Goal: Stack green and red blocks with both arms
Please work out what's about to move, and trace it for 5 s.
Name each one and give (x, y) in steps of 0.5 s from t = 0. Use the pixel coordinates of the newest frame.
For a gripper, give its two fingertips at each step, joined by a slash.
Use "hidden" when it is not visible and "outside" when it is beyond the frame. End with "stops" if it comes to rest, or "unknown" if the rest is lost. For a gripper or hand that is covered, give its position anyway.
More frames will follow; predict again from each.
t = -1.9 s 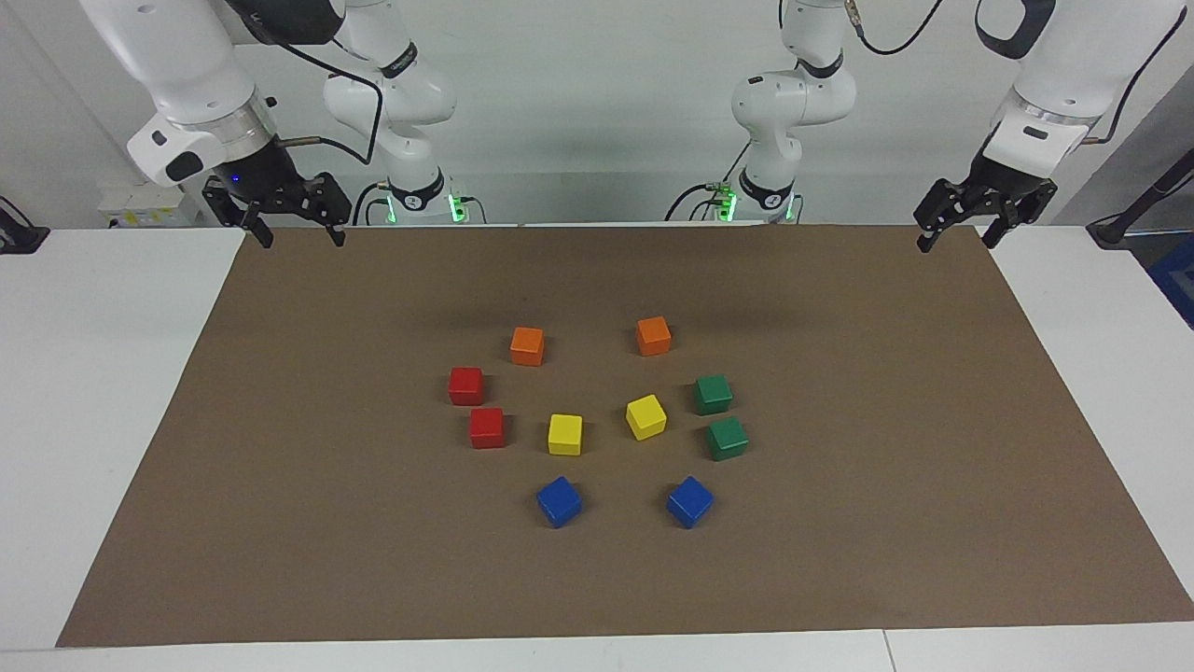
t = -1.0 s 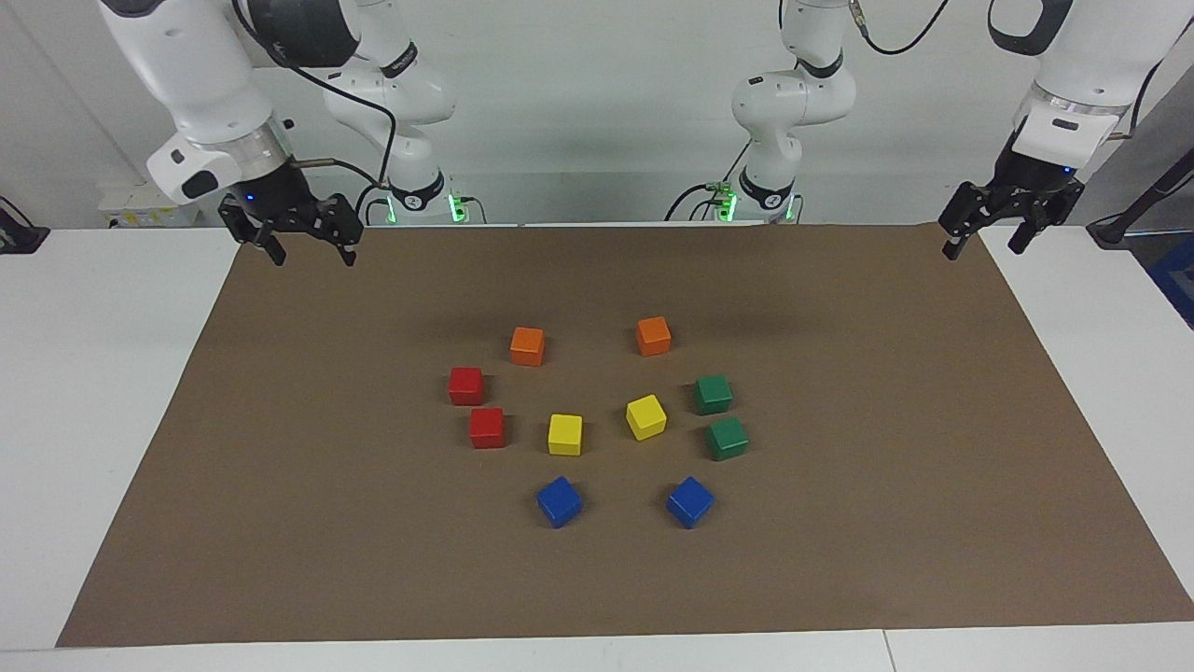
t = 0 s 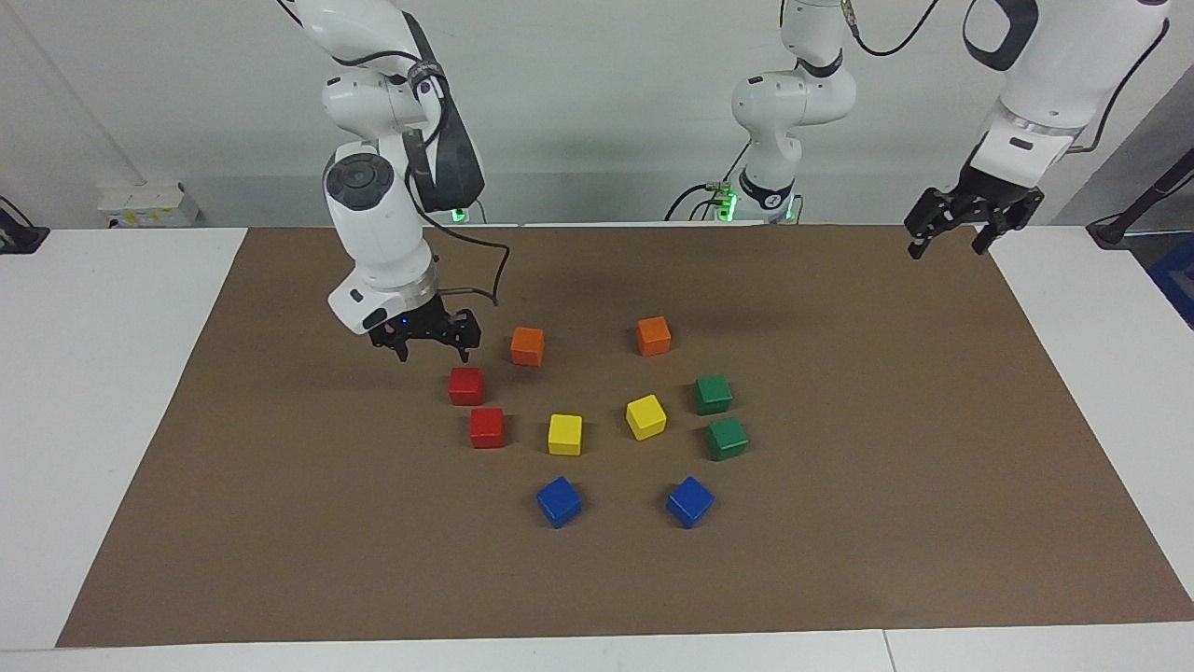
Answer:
red block: (466, 385) (466, 385) (466, 385) (466, 386) (433, 382) (338, 405) stops
green block: (713, 394) (713, 394) (713, 394) (713, 394) (713, 394) (713, 395) (720, 399) (816, 387) (927, 375) stops
robot's left gripper: (919, 254)/(979, 249) (755, 304)/(808, 298) (698, 365)/(747, 358) (693, 392)/(739, 382) (689, 401)/(735, 391) (689, 407)/(731, 399) (699, 408)/(726, 404) (799, 398)/(827, 391) (911, 384)/(939, 380) stops
robot's right gripper: (406, 357)/(462, 358) (425, 375)/(480, 375) (438, 385)/(490, 383) (441, 390)/(491, 389) (429, 386)/(459, 385) (299, 411)/(333, 407) (319, 422)/(352, 417) (322, 421)/(353, 416) (320, 421)/(351, 417) (307, 421)/(357, 415) (278, 376)/(340, 370)

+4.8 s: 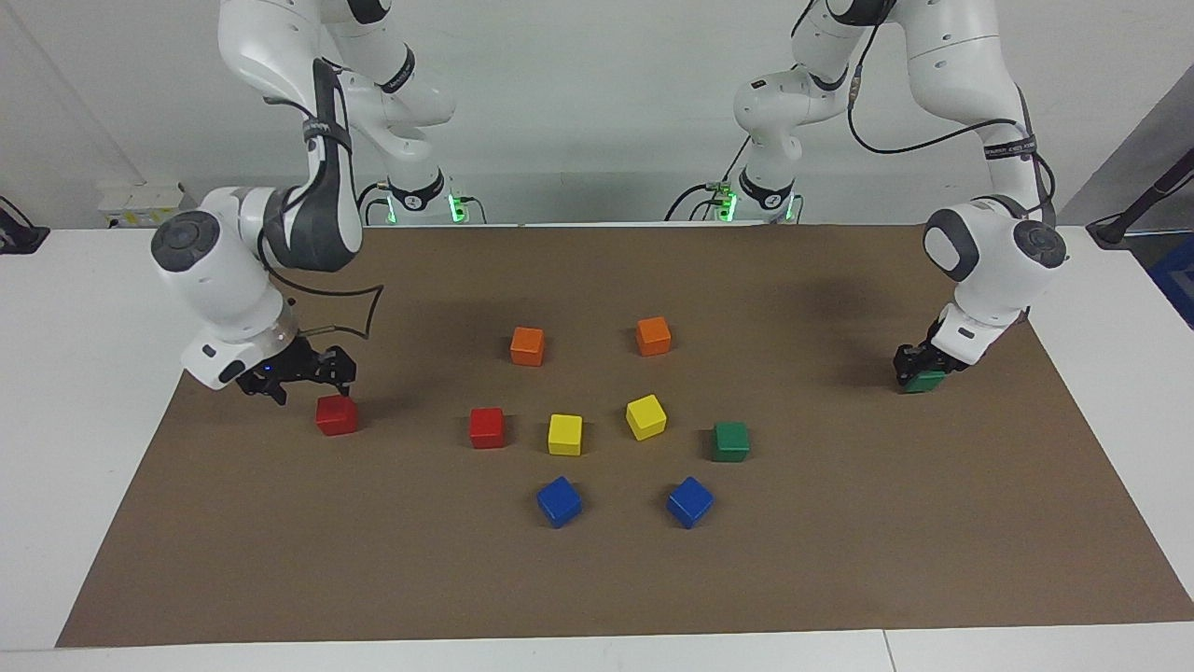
red block: (487, 427) (487, 427) (487, 427) (487, 427) (487, 427) (487, 427) (488, 427) (460, 416) (377, 391) (297, 388) (306, 395)
green block: (729, 441) (729, 441) (729, 441) (729, 441) (729, 441) (729, 441) (729, 441) (731, 441) (762, 434) (872, 401) (942, 366)
robot's left gripper: (904, 383)/(931, 380) (901, 382)/(928, 381) (899, 383)/(926, 382) (905, 376)/(956, 378) (811, 391)/(866, 393) (724, 423)/(777, 424) (702, 433)/(754, 436) (703, 439)/(753, 443) (720, 437)/(751, 439) (871, 390)/(902, 392) (920, 364)/(950, 367)
robot's right gripper: (285, 400)/(344, 393) (358, 366)/(422, 366) (429, 407)/(489, 407) (447, 421)/(505, 420) (453, 431)/(508, 431) (455, 433)/(509, 432) (463, 432)/(516, 432) (456, 425)/(487, 426) (360, 388)/(396, 386) (281, 392)/(318, 388) (295, 399)/(330, 396)

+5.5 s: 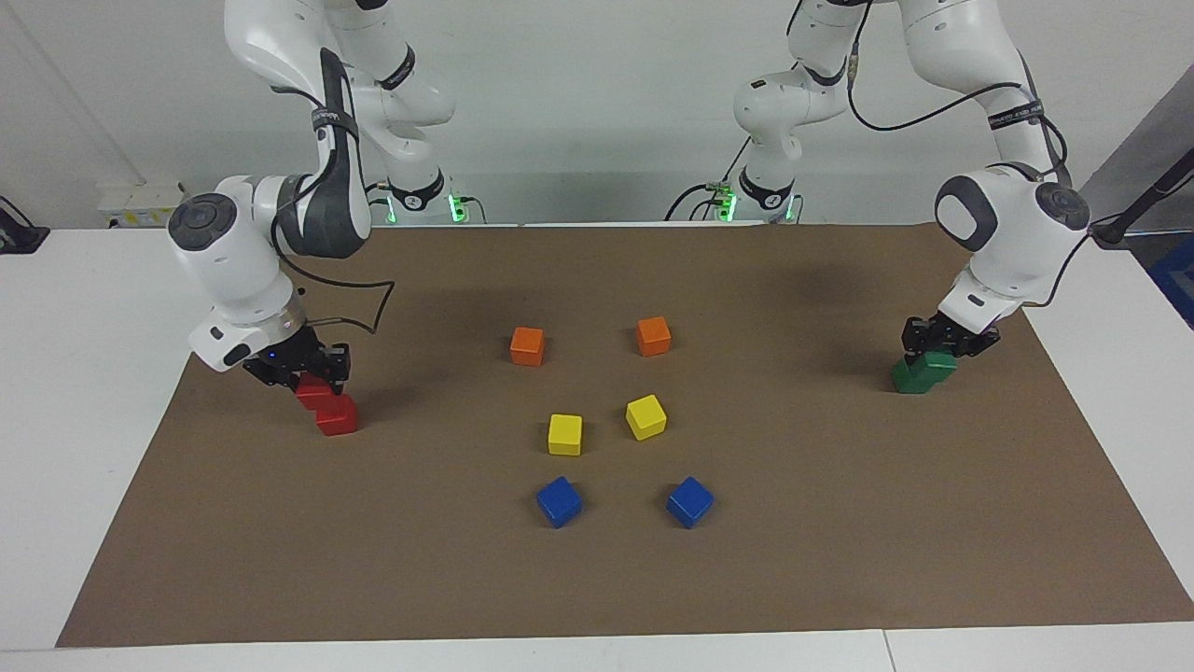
robot's left gripper: (912, 363)/(942, 365) (910, 362)/(939, 364) (905, 360)/(942, 362) (929, 347)/(982, 350) (970, 282)/(1027, 282) (962, 260)/(1016, 253) (932, 252)/(990, 247) (916, 258)/(975, 255) (914, 259)/(974, 256) (924, 258)/(985, 254) (925, 259)/(986, 255)
robot's right gripper: (302, 393)/(336, 391) (304, 397)/(338, 393) (307, 399)/(341, 394) (309, 401)/(342, 397) (308, 404)/(341, 400) (310, 406)/(342, 402) (309, 406)/(343, 402) (295, 403)/(352, 397) (290, 398)/(348, 392) (264, 331)/(329, 324) (246, 266)/(315, 259)

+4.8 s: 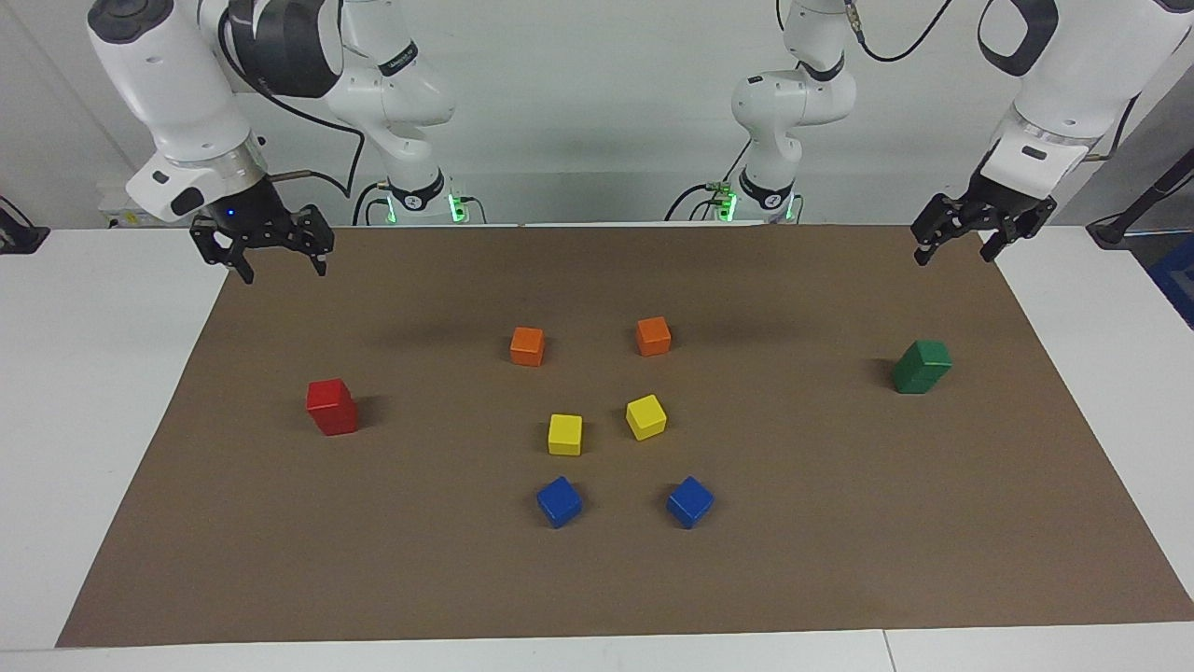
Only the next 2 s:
robot's right gripper: (253, 280)/(320, 273) (247, 255)/(316, 248) stops

